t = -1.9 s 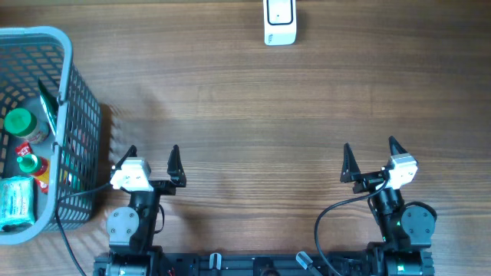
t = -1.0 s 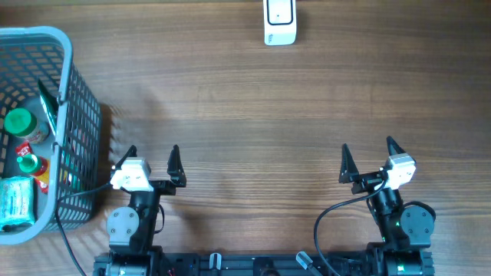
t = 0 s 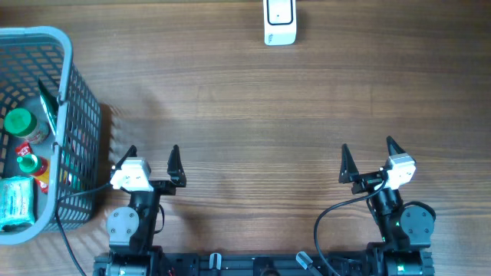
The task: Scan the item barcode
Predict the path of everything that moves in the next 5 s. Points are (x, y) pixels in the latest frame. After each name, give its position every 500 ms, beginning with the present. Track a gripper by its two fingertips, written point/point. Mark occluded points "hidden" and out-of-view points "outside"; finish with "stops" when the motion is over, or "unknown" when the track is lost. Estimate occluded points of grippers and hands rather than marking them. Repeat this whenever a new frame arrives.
robot's left gripper: (135, 147)/(175, 147) (135, 147)/(175, 147) (135, 147)/(175, 147) (135, 147)/(175, 147) (135, 147)/(175, 147) (135, 147)/(175, 147) (135, 147)/(175, 147) (135, 147)/(175, 147) (135, 147)/(175, 147) (142, 139)/(183, 146) (142, 112)/(187, 131)

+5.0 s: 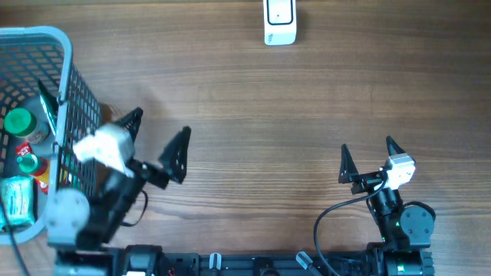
red and yellow sauce bottle: (38, 167) hidden hidden (38, 167) (38, 167) (38, 167) (38, 169) (38, 171) (37, 173) (23, 151) (58, 124)
robot's left gripper: (142, 109)/(186, 126) (149, 106)/(191, 119) (93, 78)/(141, 62) (6, 127)/(34, 81) (21, 178)/(34, 131) (25, 185)/(31, 143) (38, 188)/(42, 152) (32, 189)/(37, 158) (36, 185)/(38, 167) outside outside

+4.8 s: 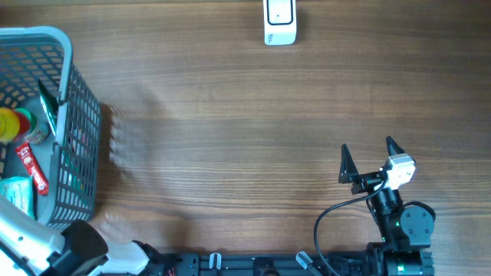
red and yellow sauce bottle: (11, 124) (153, 122) (260, 120) (296, 120) (296, 120) (294, 121) (290, 124) (281, 123) (267, 118) (270, 122) (268, 126)
robot's left gripper: outside (55, 69)/(64, 42) (137, 66)/(157, 47) (235, 53)/(276, 60) (290, 90)/(310, 118) (301, 103)/(319, 130) (300, 118)/(311, 132) (273, 120)/(286, 130) (256, 111)/(272, 111) (264, 121)/(279, 119) (252, 127)/(284, 124)

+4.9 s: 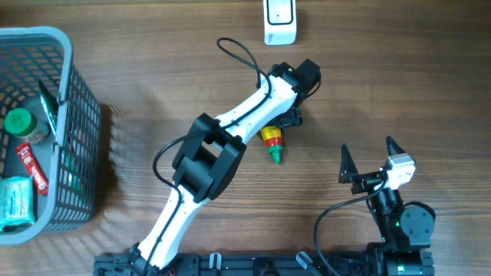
green 3M glove packet: (58, 132) (58, 132) (58, 132) (58, 132) (59, 132) (59, 133) (60, 134) (29, 144) (112, 135) (195, 125) (239, 123)
robot's left gripper: (252, 127)/(284, 123) (236, 105)/(272, 95) (153, 56)/(199, 40) outside/(26, 65) (10, 127)/(44, 92) (45, 145)/(76, 116) (71, 143)/(71, 143) outside (103, 72)/(103, 71) (227, 87)/(227, 87) (238, 108)/(247, 104)

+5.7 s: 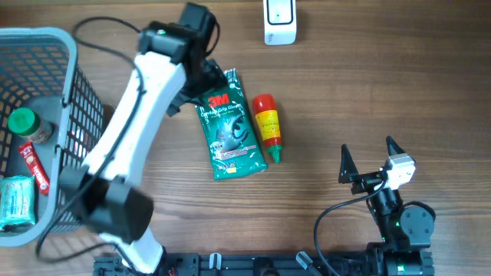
jar with green lid: (30, 125) hidden (30, 125) (30, 125) (30, 125) (30, 125) (30, 125) (31, 124) (21, 122) (54, 96) (178, 41)
robot's left gripper: (178, 106)/(214, 88) (50, 75)/(96, 39) outside outside (6, 147)/(6, 103) (7, 140)/(3, 100) (23, 139)/(21, 103) (37, 136)/(36, 111) (40, 140)/(43, 117) (9, 97)/(5, 65) (177, 54)/(193, 34)

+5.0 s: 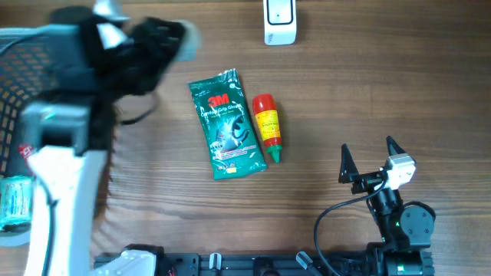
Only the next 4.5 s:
jar with green lid: (178, 41) (217, 67) (256, 94) (295, 120) stops
robot's left gripper: (177, 54)/(193, 34) (294, 102)/(318, 110) (284, 115)/(307, 127) (282, 102)/(316, 119) (161, 58)/(213, 57) outside/(2, 99) (34, 139)/(60, 107) (67, 141)/(95, 121) (80, 154)/(99, 139) (88, 149)/(90, 148)

